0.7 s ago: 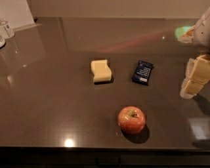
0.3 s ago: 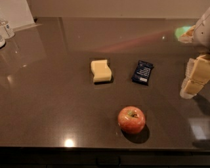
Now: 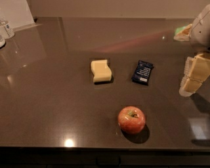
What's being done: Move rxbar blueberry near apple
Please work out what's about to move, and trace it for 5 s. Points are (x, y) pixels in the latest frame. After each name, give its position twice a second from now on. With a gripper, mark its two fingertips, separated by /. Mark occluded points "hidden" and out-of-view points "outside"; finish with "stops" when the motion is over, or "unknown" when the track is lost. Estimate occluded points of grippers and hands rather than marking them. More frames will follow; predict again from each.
robot gripper: (174, 39)/(184, 95) (157, 38)/(175, 88) (146, 39)/(169, 82) (136, 42)/(165, 78) (129, 49)/(162, 79) (127, 53)/(162, 79) (127, 57)/(162, 81) (131, 62)/(158, 80) (135, 65)/(152, 77) (137, 65)/(147, 74) (138, 65)/(148, 74)

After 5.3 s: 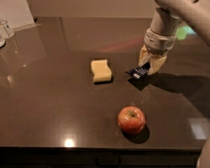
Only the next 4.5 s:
dark blue snack bar: (141, 70) (143, 71) (144, 74) (144, 77) (144, 81) (143, 88) (143, 95) (143, 99) (144, 103) (144, 104)
robot gripper: (140, 66)/(149, 74) (143, 67)/(150, 76) (146, 70)/(152, 79) (147, 72)/(152, 83) (146, 76)/(152, 87) (146, 83)/(152, 94) (146, 91)/(152, 102) (145, 91)/(153, 105) (143, 92)/(155, 109) (139, 75)/(168, 119)

